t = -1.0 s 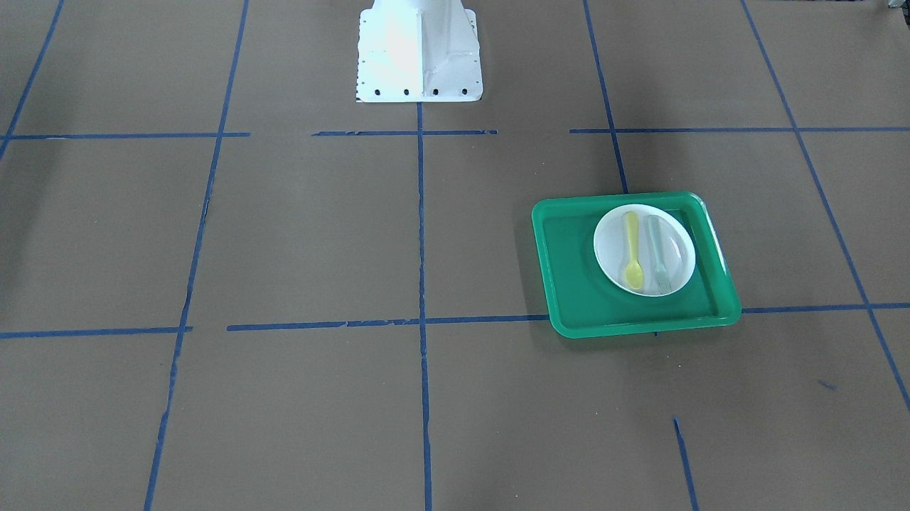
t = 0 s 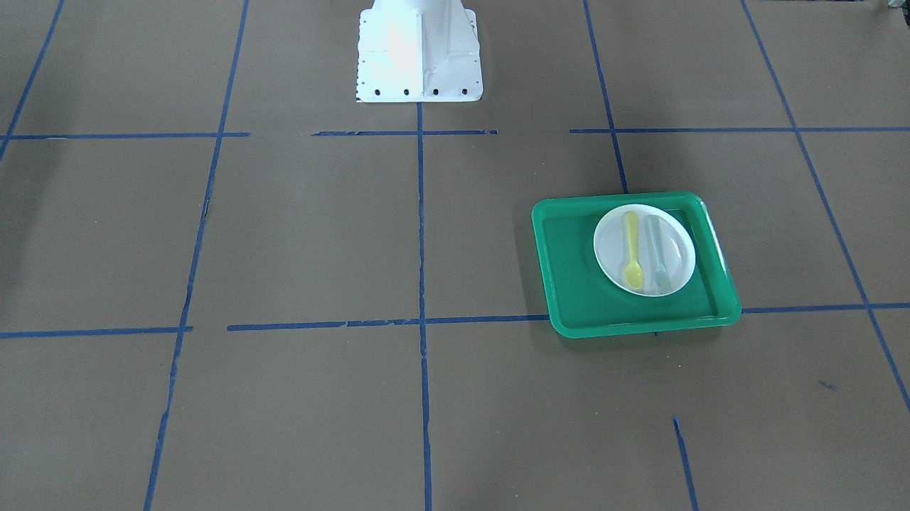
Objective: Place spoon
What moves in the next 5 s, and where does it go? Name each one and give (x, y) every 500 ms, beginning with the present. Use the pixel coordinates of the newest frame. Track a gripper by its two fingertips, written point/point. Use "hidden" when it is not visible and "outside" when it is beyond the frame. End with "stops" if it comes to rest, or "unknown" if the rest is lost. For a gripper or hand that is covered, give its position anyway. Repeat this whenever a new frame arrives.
yellow plastic spoon: (633, 251) (633, 251) (633, 251) (633, 251) (633, 251) (633, 251) (633, 252) (633, 255) (634, 258) (627, 261) (602, 265)
robot's left gripper: outside/(907, 186) (808, 242)/(753, 228) (708, 264)/(658, 253) (658, 269)/(620, 261) (647, 268)/(623, 263) (646, 268)/(624, 263) (641, 264)/(625, 260) (637, 259)/(625, 256) (642, 257)/(634, 256) (624, 268)/(616, 269) (584, 276)/(576, 277)

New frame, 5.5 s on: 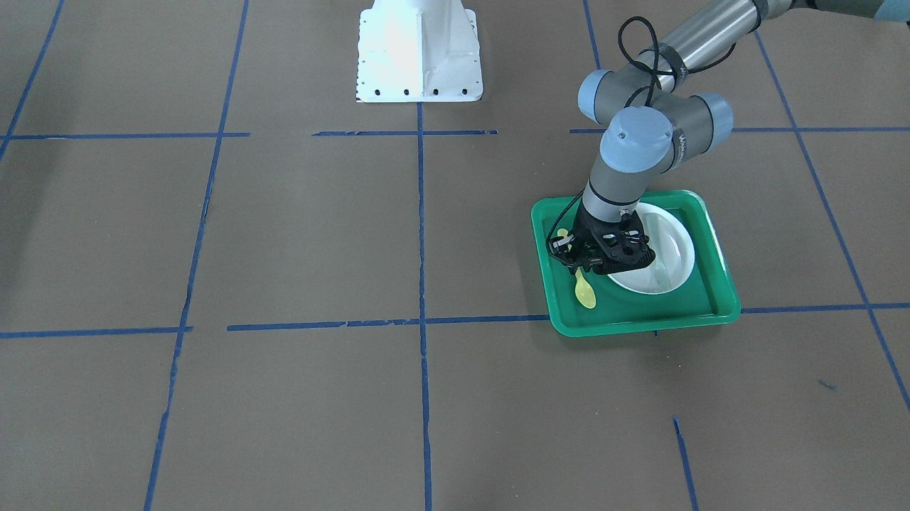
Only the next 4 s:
robot's left gripper: (582, 275)/(572, 276) (607, 269)/(561, 276) (658, 263)/(602, 264) (840, 249)/(774, 241) outside outside outside stops

